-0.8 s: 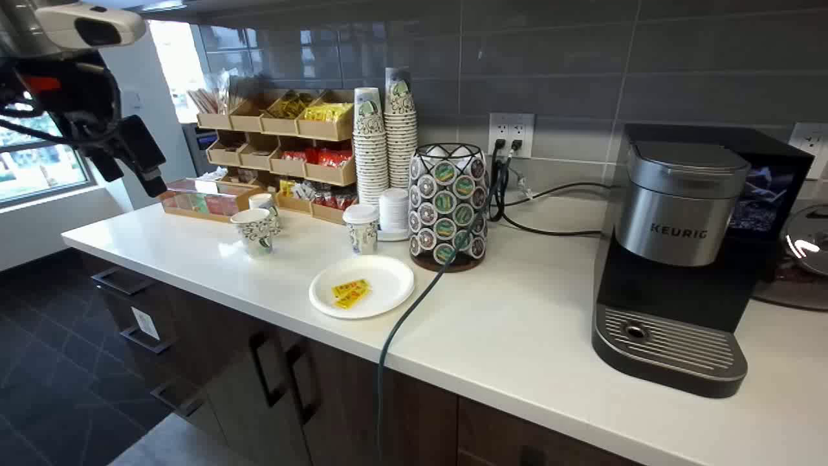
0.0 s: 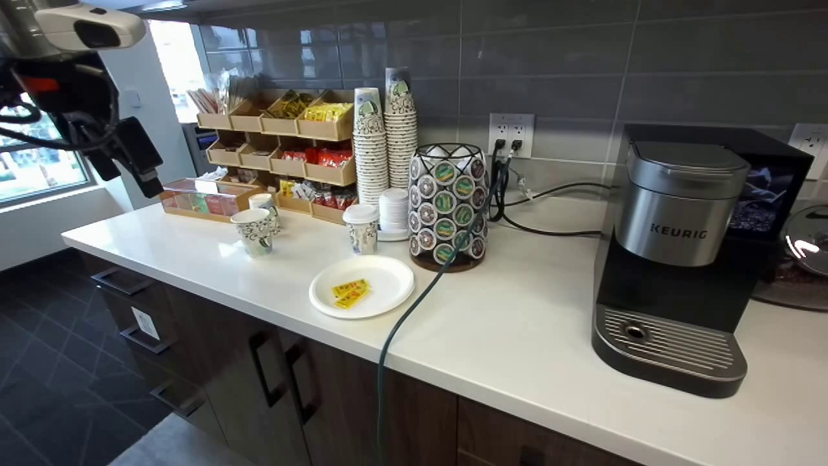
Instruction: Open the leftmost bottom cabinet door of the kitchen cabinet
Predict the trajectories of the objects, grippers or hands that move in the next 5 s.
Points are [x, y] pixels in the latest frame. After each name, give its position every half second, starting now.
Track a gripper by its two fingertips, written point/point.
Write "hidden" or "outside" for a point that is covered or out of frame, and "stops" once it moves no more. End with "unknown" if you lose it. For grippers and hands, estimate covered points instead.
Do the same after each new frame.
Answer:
gripper: [158, 195]/[117, 181] [145, 221]/[131, 205] [173, 262]/[167, 243] [207, 304]/[185, 285] [212, 314]/[188, 297] [222, 339]/[198, 321] [230, 355]/[207, 336] [240, 354]/[216, 336] [249, 350]/[223, 334] [263, 349]/[238, 335] [266, 348]/[252, 341]

